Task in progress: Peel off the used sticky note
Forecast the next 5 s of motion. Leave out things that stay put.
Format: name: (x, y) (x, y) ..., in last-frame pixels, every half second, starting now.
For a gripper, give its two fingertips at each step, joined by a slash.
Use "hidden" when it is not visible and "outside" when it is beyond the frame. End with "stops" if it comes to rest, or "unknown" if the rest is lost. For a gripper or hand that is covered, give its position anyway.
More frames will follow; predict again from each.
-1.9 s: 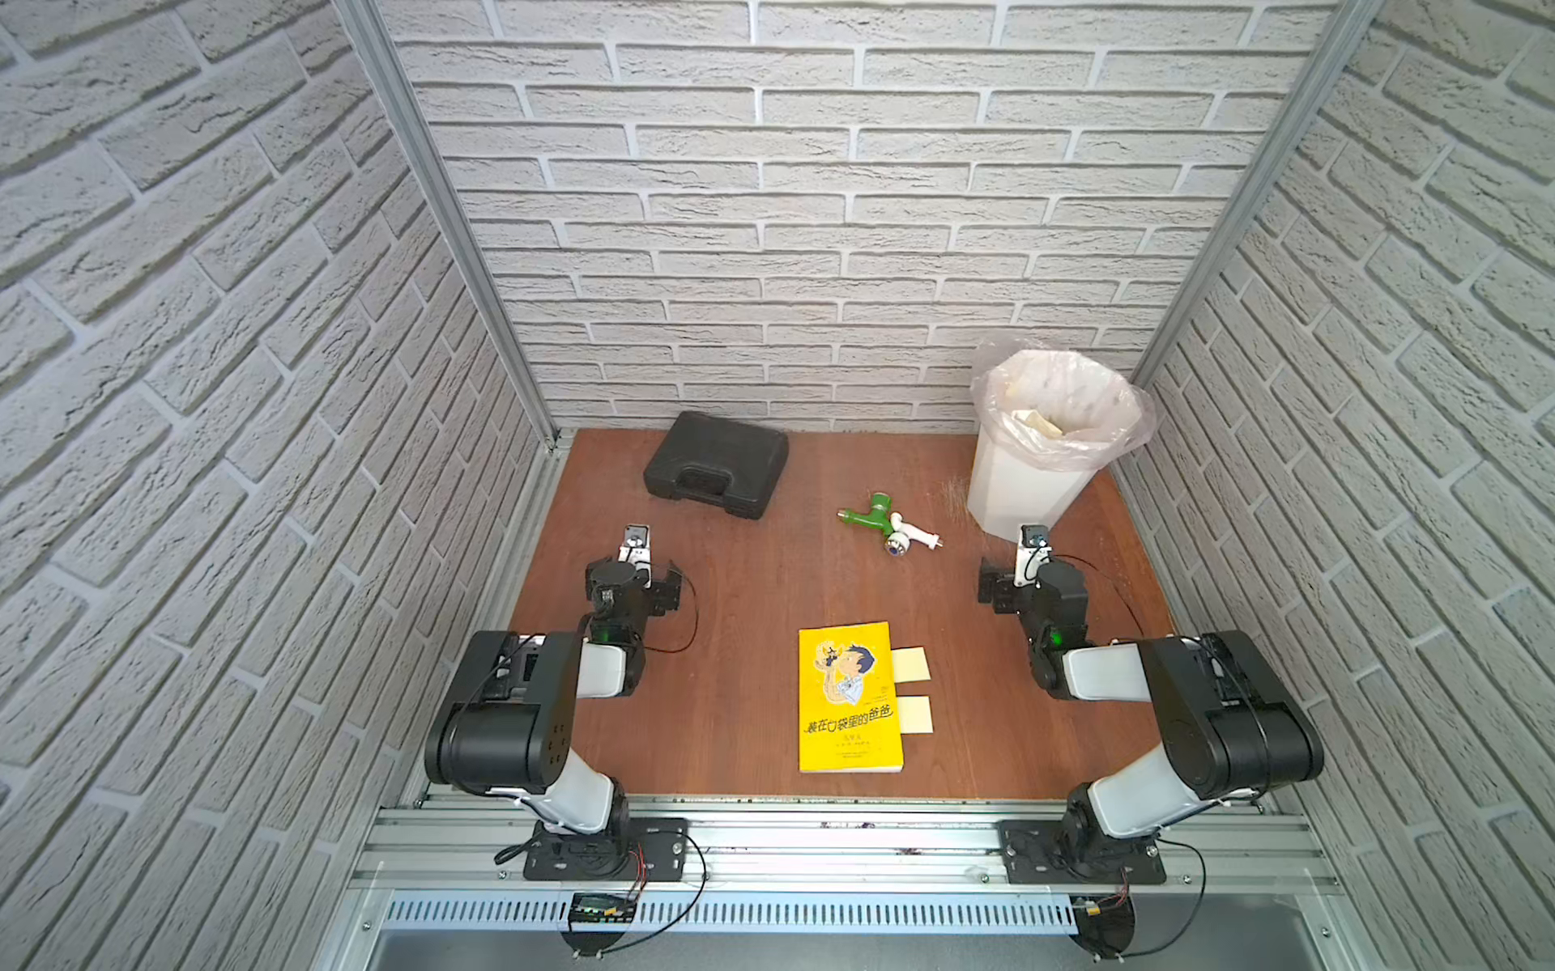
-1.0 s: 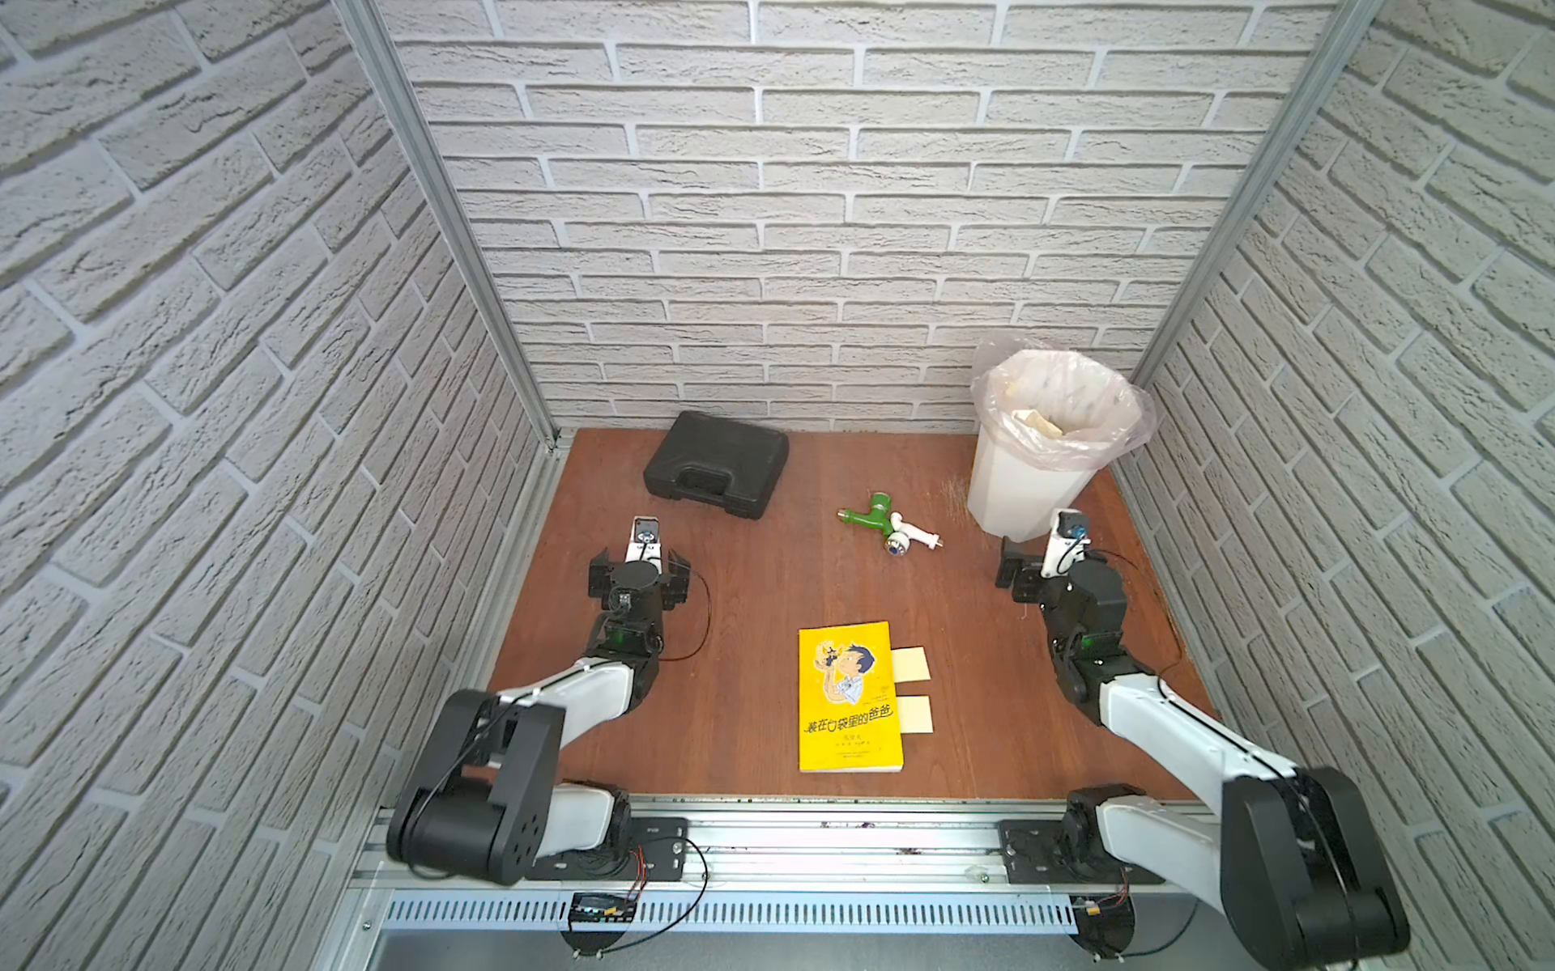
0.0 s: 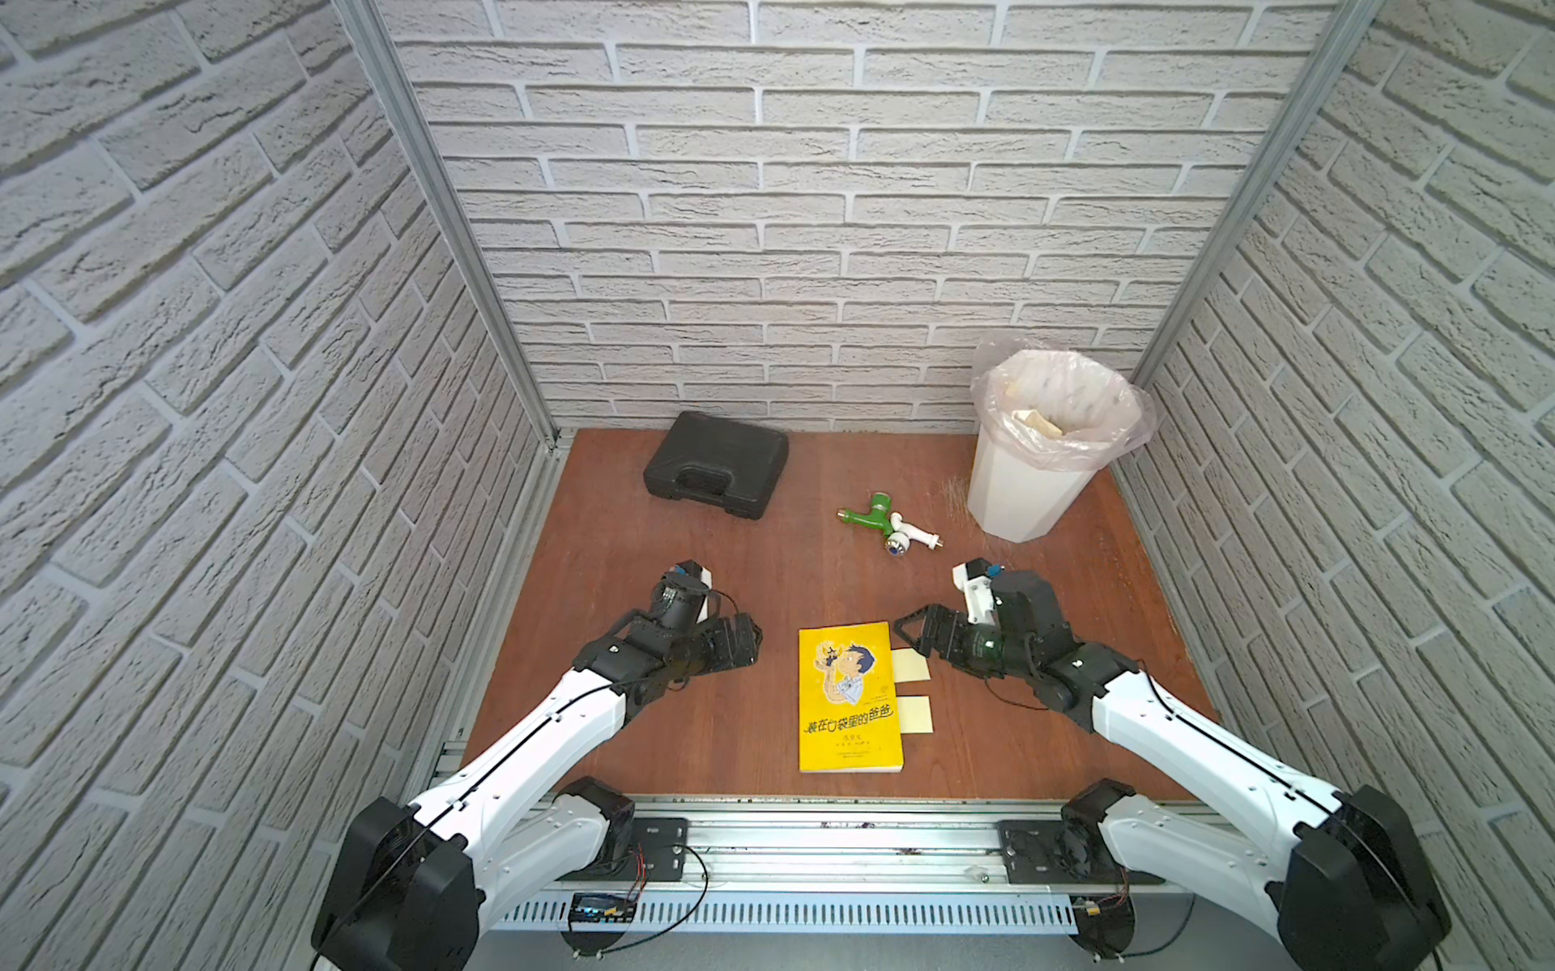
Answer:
yellow book: (848, 697) (848, 697) (848, 697) (848, 695) (832, 694) (812, 698) stops
robot's left gripper: (705, 646)/(760, 635) (727, 663)/(782, 658) (732, 665)/(787, 661) (729, 663)/(784, 661) (684, 645)/(745, 640) (642, 659)/(707, 653) (724, 662)/(779, 666) (766, 663)/(820, 670) (744, 649)/(801, 658) (758, 650)/(808, 665) (809, 677)/(850, 692)
robot's right gripper: (895, 626)/(932, 643) (860, 647)/(898, 664) (850, 646)/(887, 665) (833, 643)/(867, 664) (787, 633)/(819, 654) (743, 646)/(777, 668) (745, 637)/(781, 656) (786, 622)/(824, 642) (784, 634)/(815, 652) (746, 643)/(776, 658) (742, 638)/(771, 656)

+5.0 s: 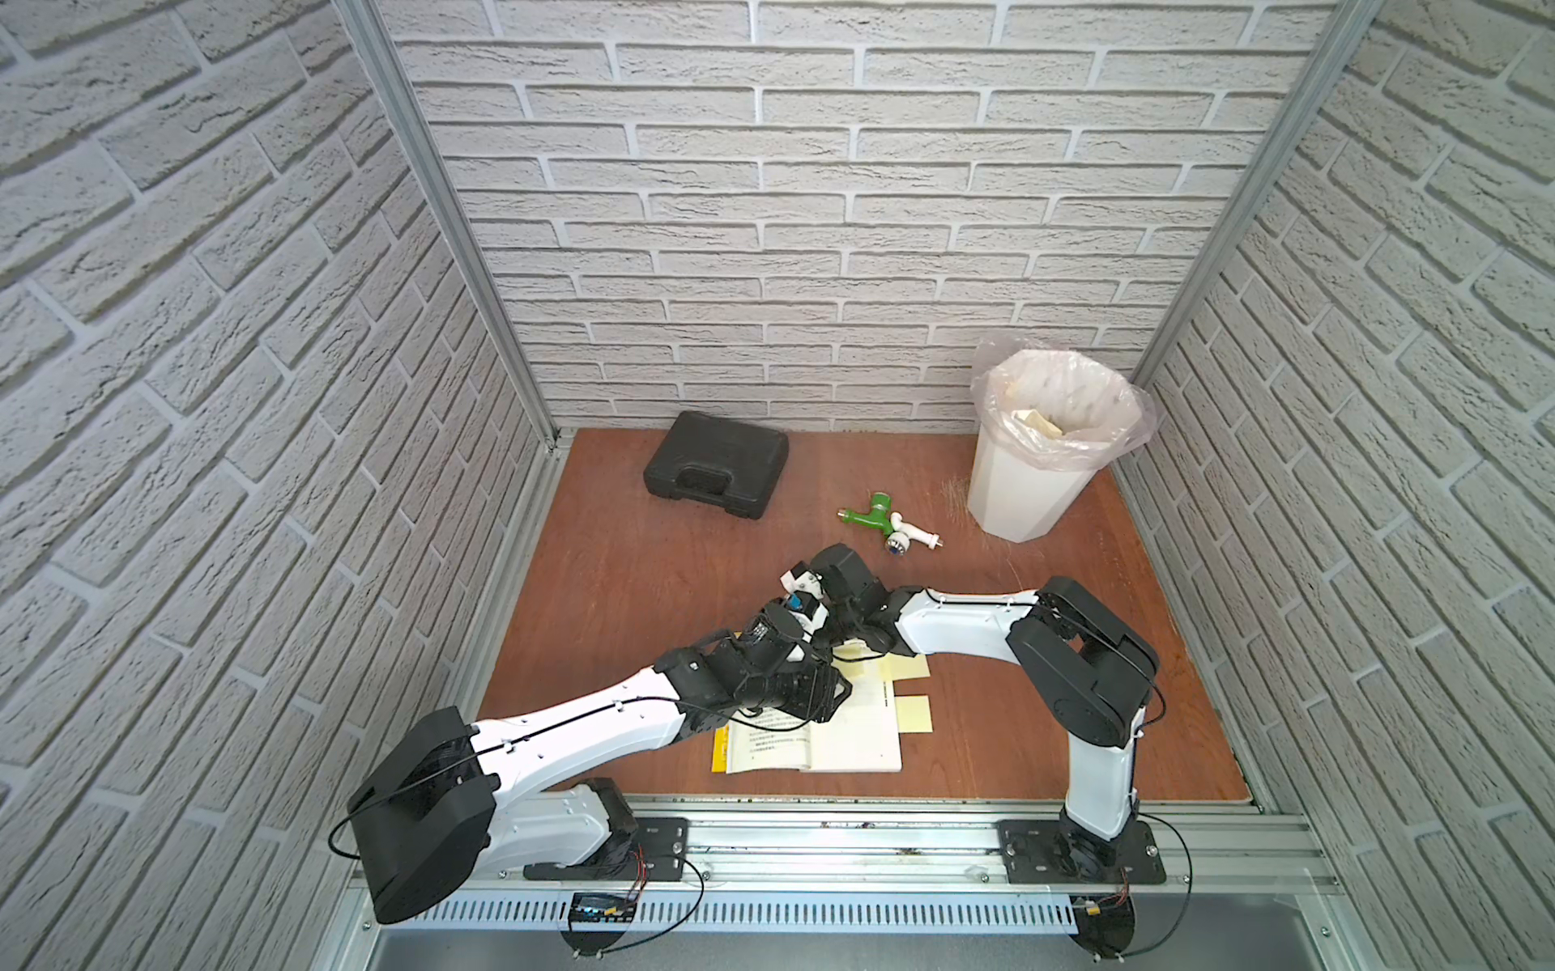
yellow sticky note: (836, 665) (836, 665) (836, 665) (836, 665) (836, 665) (836, 665) (832, 663) (827, 657) (825, 646) (840, 606) (891, 515)
robot's right gripper: (743, 639)/(771, 656) (743, 625)/(769, 648) (758, 593)/(783, 616) (823, 581)/(852, 602) (839, 633)/(869, 650) (832, 650)/(856, 665) (828, 654)/(836, 661) (825, 654)/(826, 656) (826, 647)/(827, 648) (840, 610)/(841, 612) (886, 517)/(888, 518)

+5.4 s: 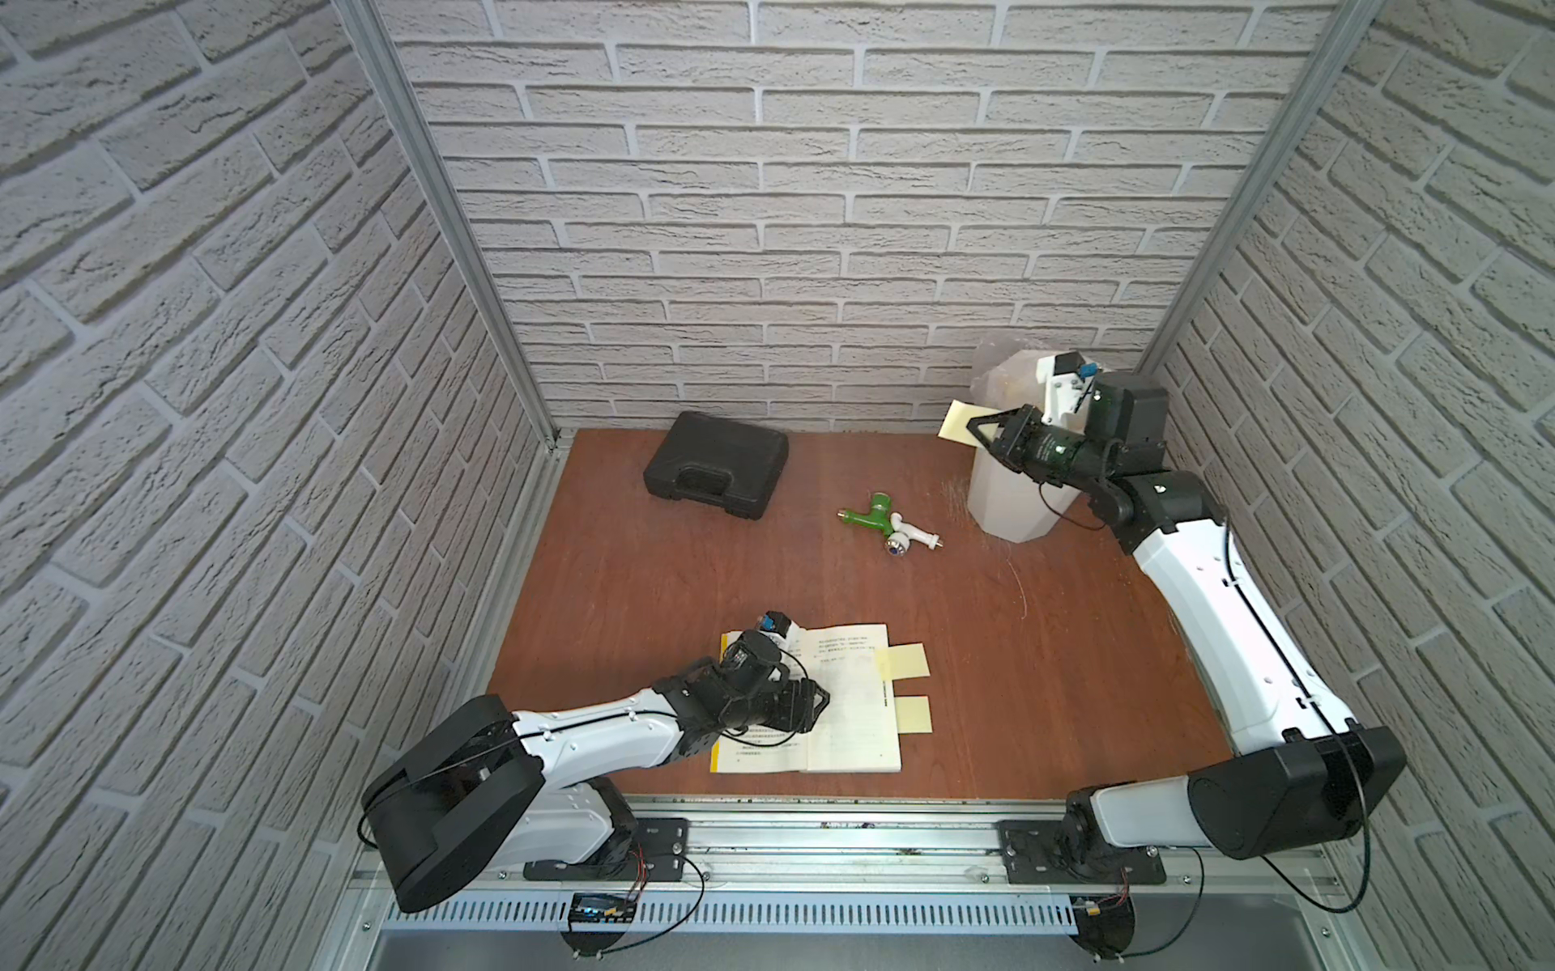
yellow sticky note: (965, 422) (1008, 409) (1051, 396) (1076, 392) (1059, 386) (1054, 384) (1059, 387) hidden hidden hidden hidden
robot's left gripper: (785, 689)/(826, 698) (786, 689)/(827, 698) (788, 687)/(829, 696) (788, 686)/(830, 695) (791, 684)/(833, 693) (792, 682)/(834, 692) (795, 677)/(839, 688) (815, 650)/(859, 664) (816, 653)/(860, 667) stops
robot's right gripper: (972, 423)/(973, 424) (1052, 380)/(1053, 381) (1075, 377)/(1081, 383) (1075, 369)/(1097, 387) (1063, 367)/(1064, 367) (1065, 369)/(1069, 370) (1054, 366)/(1085, 375) (1066, 377)/(1101, 383) (1098, 386)/(1141, 389) (1112, 380)/(1158, 385) (1082, 374)/(1121, 383)

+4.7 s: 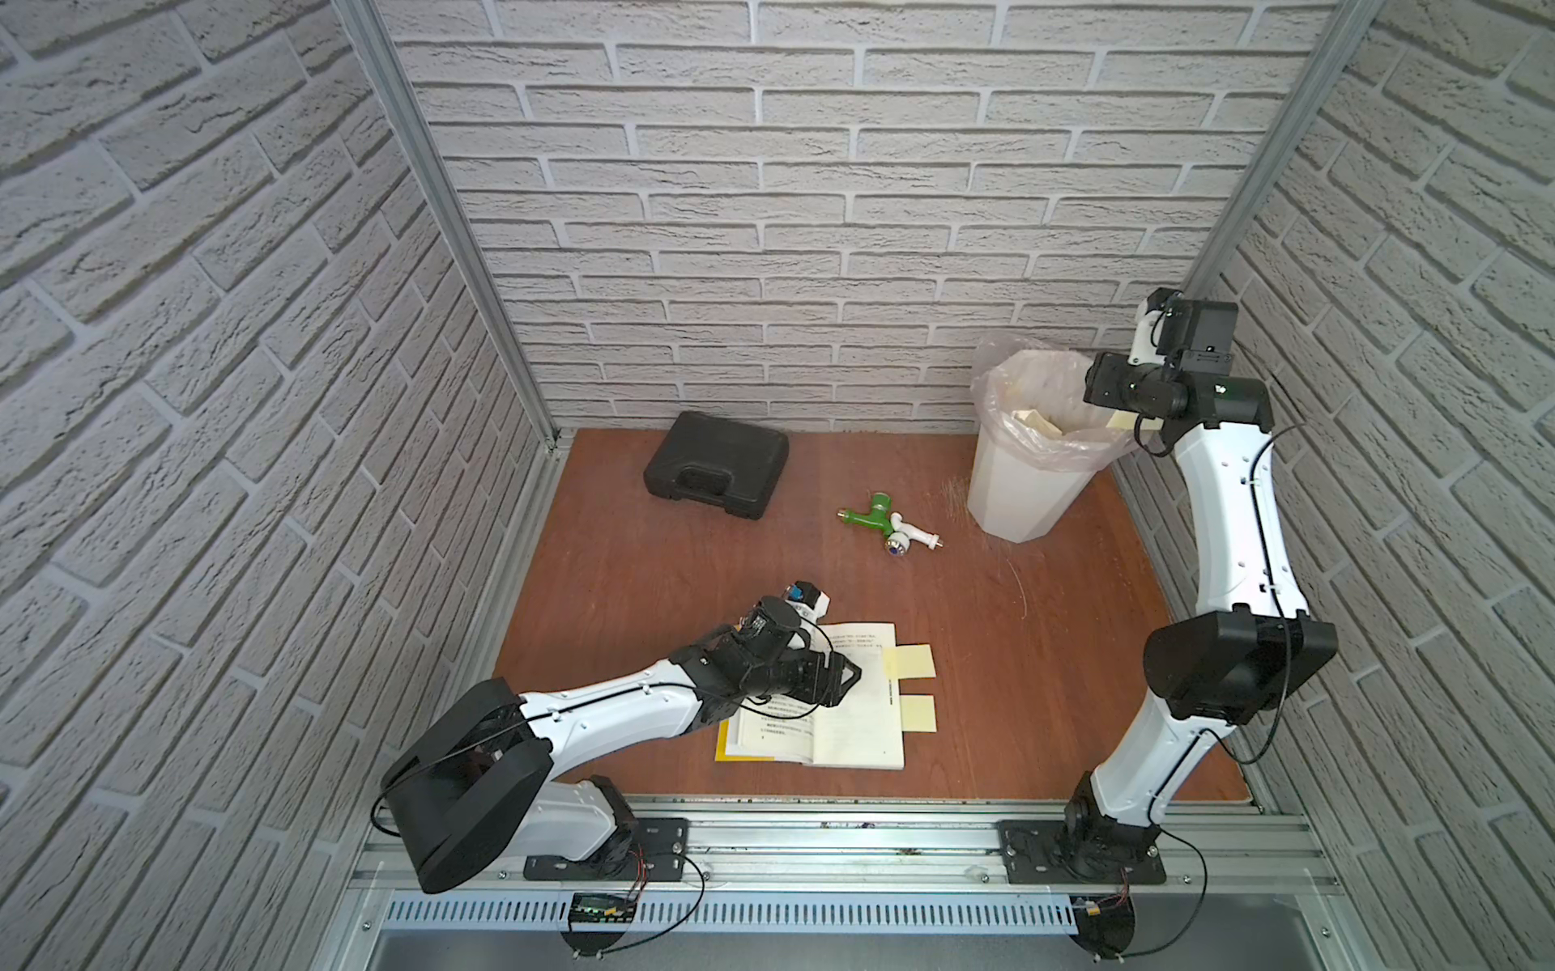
yellow sticky note: (911, 660) (911, 660) (911, 660) (911, 660) (909, 665) (906, 661) (904, 656) (916, 645) (939, 582) (989, 471) (1053, 393)
robot's left gripper: (816, 661)/(859, 674) (814, 665)/(857, 678) (823, 675)/(865, 689) (837, 671)/(879, 686) (843, 677)/(884, 691) (851, 674)/(889, 687) stops
robot's right gripper: (1093, 374)/(1135, 381) (1071, 397)/(1106, 409) (1021, 497)/(1048, 511) (965, 623)/(994, 637) (925, 676)/(953, 692) (911, 665)/(926, 677) (917, 659)/(918, 660) (925, 647)/(926, 648) (947, 587)/(948, 588) (999, 474)/(1000, 474) (1067, 391)/(1068, 392)

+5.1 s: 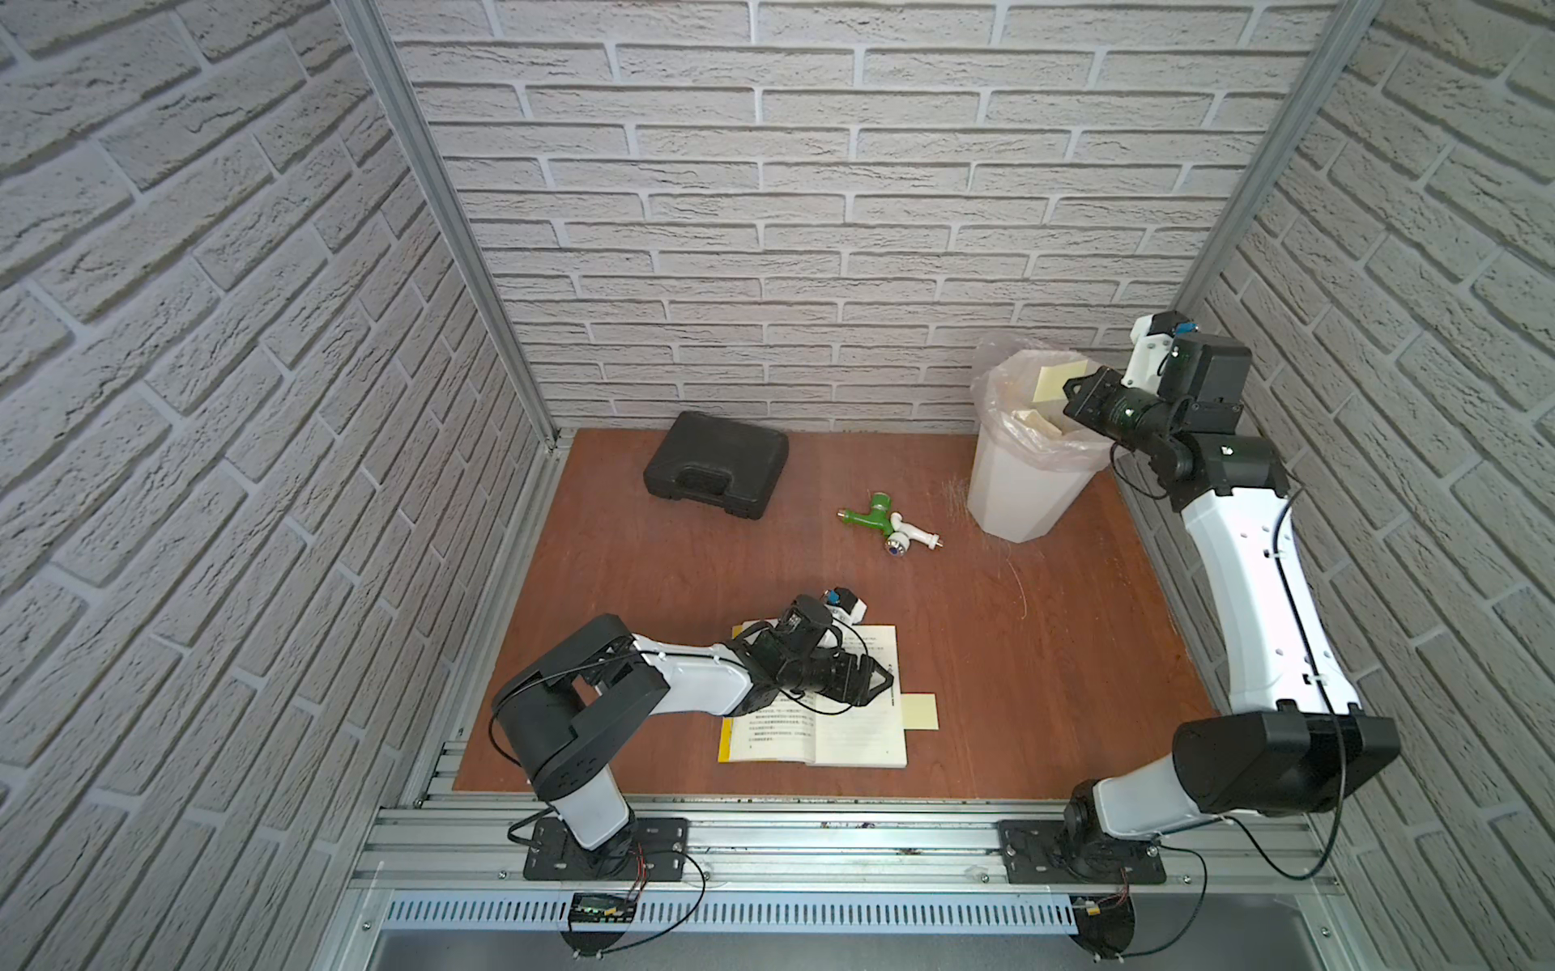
robot's left gripper: (855, 670)/(891, 682) (855, 669)/(891, 681) (854, 669)/(890, 681) (852, 670)/(889, 682) (835, 674)/(872, 681) (823, 673)/(859, 679) (808, 680)/(845, 685) (803, 680)/(840, 685) (797, 681)/(834, 685) (769, 670)/(807, 675) (737, 671)/(778, 677)
robot's right gripper: (1070, 385)/(1072, 386) (1069, 361)/(1081, 368) (1060, 371)/(1085, 385) (1032, 442)/(1055, 455) (953, 606)/(976, 617) (910, 677)/(934, 690) (882, 688)/(908, 700) (870, 692)/(897, 704) (850, 668)/(874, 678) (799, 660)/(824, 669) (767, 665)/(792, 673)

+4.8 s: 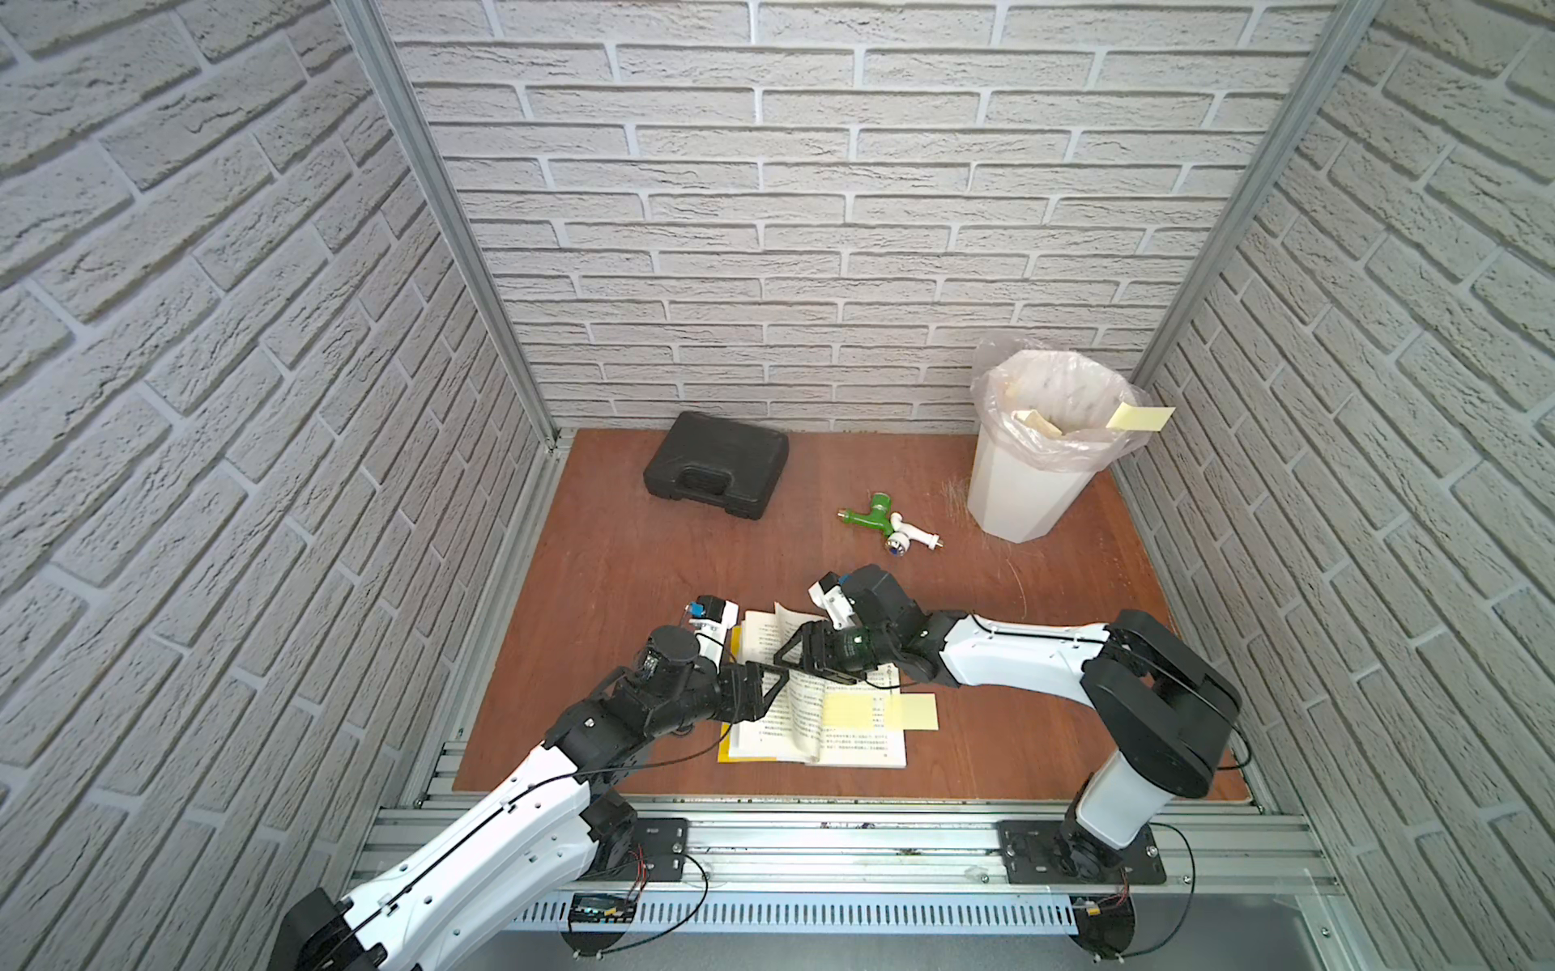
robot's left gripper: (747, 670)/(787, 675) (738, 669)/(779, 677) (770, 676)/(808, 690) (794, 701)/(829, 719) (800, 697)/(835, 713) (788, 708)/(824, 723) stops
robot's right gripper: (775, 660)/(801, 668) (759, 664)/(782, 672) (754, 655)/(773, 664) (749, 640)/(762, 653) (756, 632)/(770, 646) (789, 576)/(805, 590) (847, 637)/(867, 647) (856, 681)/(878, 689) (851, 708)/(876, 715) (841, 707)/(864, 714) (843, 704)/(846, 706)

